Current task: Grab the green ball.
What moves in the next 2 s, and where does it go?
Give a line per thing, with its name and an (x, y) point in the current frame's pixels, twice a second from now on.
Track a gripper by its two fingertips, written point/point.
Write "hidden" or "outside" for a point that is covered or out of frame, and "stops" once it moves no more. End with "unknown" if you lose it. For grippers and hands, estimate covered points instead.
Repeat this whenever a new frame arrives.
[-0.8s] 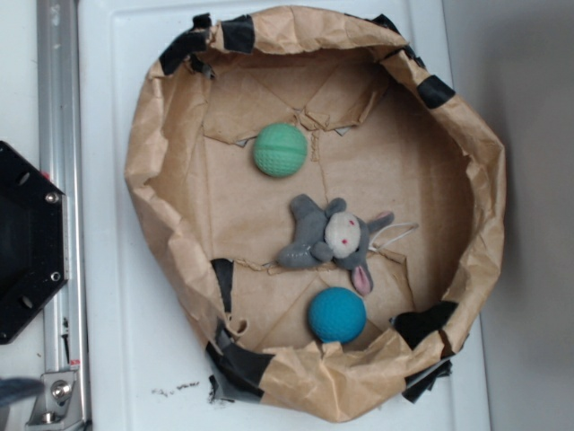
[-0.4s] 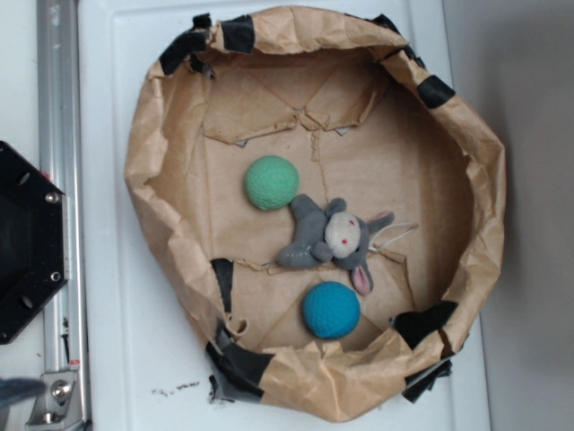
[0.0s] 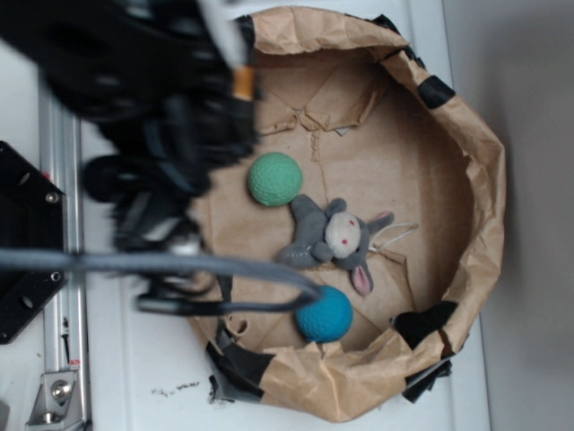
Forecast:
black robot gripper: (211, 166)/(220, 103) (285, 185)/(294, 126) (276, 208)/(283, 145) (275, 208)/(280, 148) (274, 208)/(278, 149)

